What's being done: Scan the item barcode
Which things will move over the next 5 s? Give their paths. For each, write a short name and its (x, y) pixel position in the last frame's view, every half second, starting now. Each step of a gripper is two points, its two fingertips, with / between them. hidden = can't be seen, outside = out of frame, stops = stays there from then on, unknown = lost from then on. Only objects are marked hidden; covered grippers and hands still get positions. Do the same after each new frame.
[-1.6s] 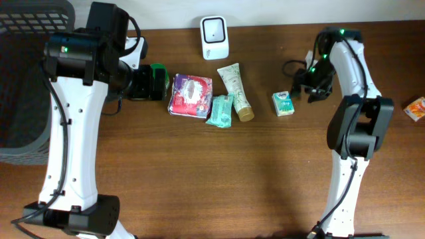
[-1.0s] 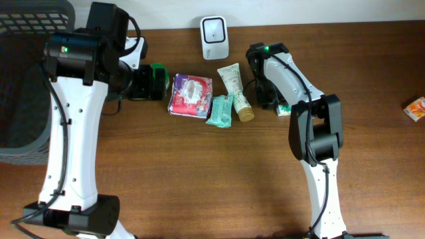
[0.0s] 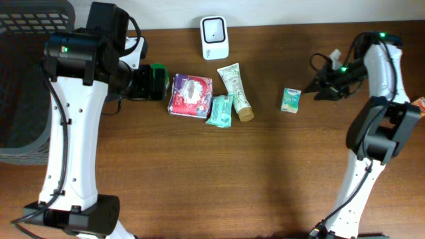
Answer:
small green tissue pack: (291, 100) (272, 86) (253, 72) (224, 53) (224, 54) (253, 73) hidden hidden hidden (403, 89) (405, 94)
robot's right gripper: (305, 92)/(312, 97) (278, 102)/(278, 102) (255, 76)/(255, 76) (228, 58)/(228, 58) (228, 58)/(228, 58) (255, 74)/(255, 74) (221, 20)/(221, 20) (230, 28)/(230, 28) (407, 71)/(407, 71) (398, 78)/(415, 97) (312, 65)/(334, 79)

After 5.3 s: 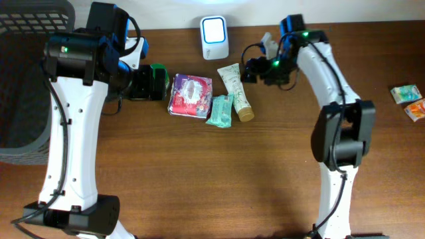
white tube with gold cap: (236, 92) (254, 98) (270, 102) (282, 103) (290, 105) (288, 104) (279, 102) (259, 100) (250, 98) stops
robot's right gripper: (242, 81)/(263, 83) (234, 97)/(241, 98) (292, 108)/(292, 108) (257, 105)/(283, 103) (274, 104)/(303, 110) (288, 108)/(289, 109) (274, 107)/(278, 106) (260, 99)/(288, 101) (246, 97)/(268, 105) (254, 94)/(254, 94) (250, 98)/(250, 98)

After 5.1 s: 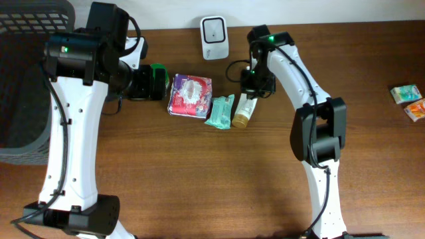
white tube with gold cap: (248, 98) (239, 99) (236, 101) (244, 105) (252, 108) (251, 108) (250, 108) (245, 106) (252, 105) (267, 105) (259, 102)
teal wipes packet: (220, 112) (215, 112) (210, 112) (208, 113) stops
red and purple packet: (191, 96) (186, 96) (183, 96) stops
robot's right gripper: (247, 98)/(247, 98) (244, 100)/(244, 100) (239, 111)/(239, 111) (224, 102)/(227, 101) (256, 98)/(256, 98) (248, 106)/(248, 106) (237, 93)/(265, 94) (245, 109)/(251, 112) (260, 109)/(264, 110) (268, 106)/(286, 113) (259, 109)/(259, 109)

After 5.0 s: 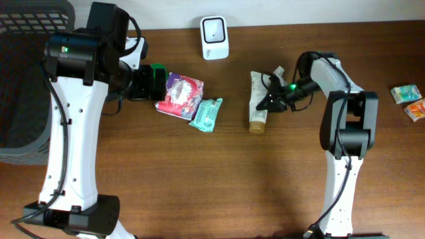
white tube with gold cap: (259, 102) (231, 50) (223, 43) (216, 39) (219, 41) (234, 61) (259, 93) (261, 99) (253, 59) (233, 25) (265, 28)
robot's right gripper: (259, 109)/(259, 109) (229, 60)/(229, 60) (212, 72)/(212, 73) (215, 51)/(215, 51) (215, 52)/(216, 52) (270, 86)/(270, 86) (264, 103)/(277, 101) (258, 90)/(277, 93) (256, 73)/(256, 73) (207, 30)/(207, 30) (236, 25)/(236, 25)

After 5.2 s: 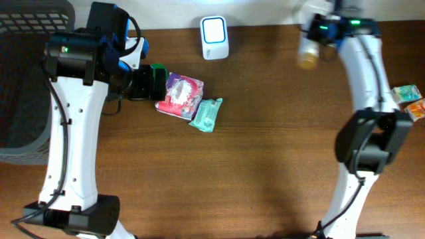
white tube with gold cap: (311, 36) (345, 63) (379, 91) (392, 102) stops
teal wipes packet: (207, 115) (207, 115) (207, 115) (206, 115) (209, 95) (217, 65) (224, 63) (226, 62) (237, 80) (247, 99) (251, 106)
robot's right gripper: (311, 33)/(311, 33) (404, 88)/(407, 89) (262, 75)/(286, 81) (214, 114)/(228, 124) (207, 124)/(211, 125) (230, 63)/(231, 63) (222, 71)/(222, 70) (231, 65)/(231, 65) (277, 87)/(278, 87) (280, 103)/(283, 101) (247, 100)/(274, 98)

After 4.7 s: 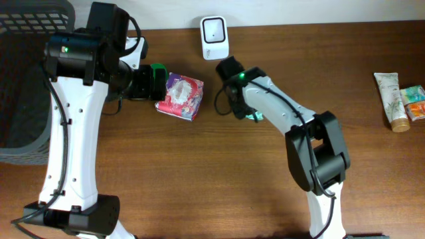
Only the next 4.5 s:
teal wipes packet: (251, 106) (252, 106) (287, 99) (274, 104) (279, 113) (230, 15) (230, 37) (370, 98) stops
robot's right gripper: (246, 112)/(260, 105) (247, 103)/(264, 108) (292, 102)/(293, 102) (252, 120)/(274, 113) (273, 111)/(286, 108) (226, 20)/(230, 20) (230, 36)/(233, 36) (368, 97)/(380, 99) (285, 47)/(308, 56) (186, 98)/(202, 103)

